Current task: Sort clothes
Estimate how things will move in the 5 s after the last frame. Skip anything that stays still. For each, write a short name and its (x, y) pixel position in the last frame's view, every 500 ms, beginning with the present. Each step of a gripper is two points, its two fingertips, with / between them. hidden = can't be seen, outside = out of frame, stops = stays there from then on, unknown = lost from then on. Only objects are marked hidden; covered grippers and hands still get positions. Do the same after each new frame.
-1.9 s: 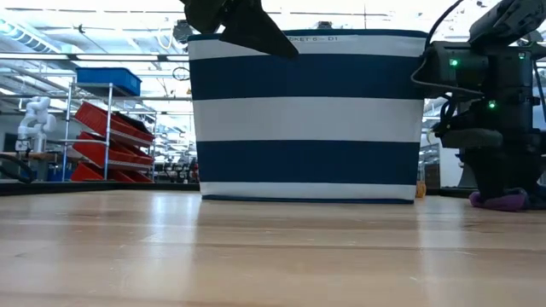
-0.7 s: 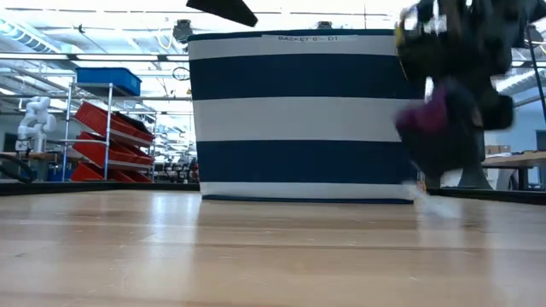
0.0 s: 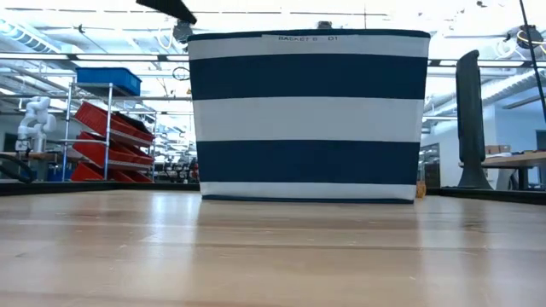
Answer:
robot's left gripper: (194, 15)/(196, 18) (169, 23)/(170, 22) (168, 23)/(168, 21) (160, 28)/(159, 23) (146, 21)/(143, 12) (144, 18)/(139, 8) (141, 19)/(133, 6) (130, 29)/(119, 15) (136, 58)/(126, 46) (127, 64)/(112, 52) (139, 76)/(130, 70)
robot's right gripper: outside outside (328, 42)/(328, 42) (331, 73)/(335, 75) (330, 68)/(343, 75) (349, 30)/(359, 43) outside/(383, 14) outside/(424, 31) (473, 31)/(440, 66) (485, 39)/(443, 70) (482, 67)/(439, 84)

